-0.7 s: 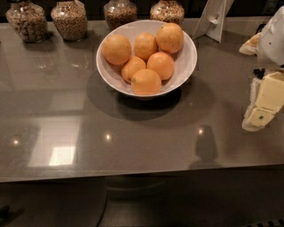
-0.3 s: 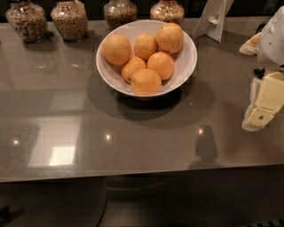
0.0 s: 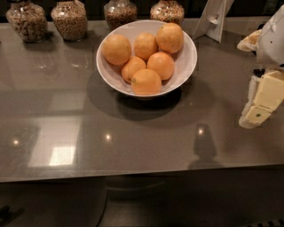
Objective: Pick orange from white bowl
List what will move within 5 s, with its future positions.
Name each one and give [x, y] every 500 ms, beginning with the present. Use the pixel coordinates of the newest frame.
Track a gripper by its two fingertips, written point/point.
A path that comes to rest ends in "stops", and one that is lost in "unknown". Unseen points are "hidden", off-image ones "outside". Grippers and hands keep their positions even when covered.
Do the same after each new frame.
robot gripper with cream fingers: [238, 47]/[245, 125] [216, 29]/[223, 105] [193, 9]/[201, 82] [176, 2]/[184, 62] [169, 0]/[180, 56] [166, 0]/[183, 57] [164, 0]/[185, 58] [160, 7]/[179, 52] [160, 16]/[176, 51] [159, 21]/[175, 54] [159, 24]/[175, 57]

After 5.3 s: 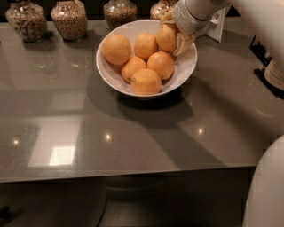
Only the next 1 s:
robot gripper with cream fingers: [160, 24]/[175, 55] [161, 25]/[176, 55] [166, 24]/[179, 55]

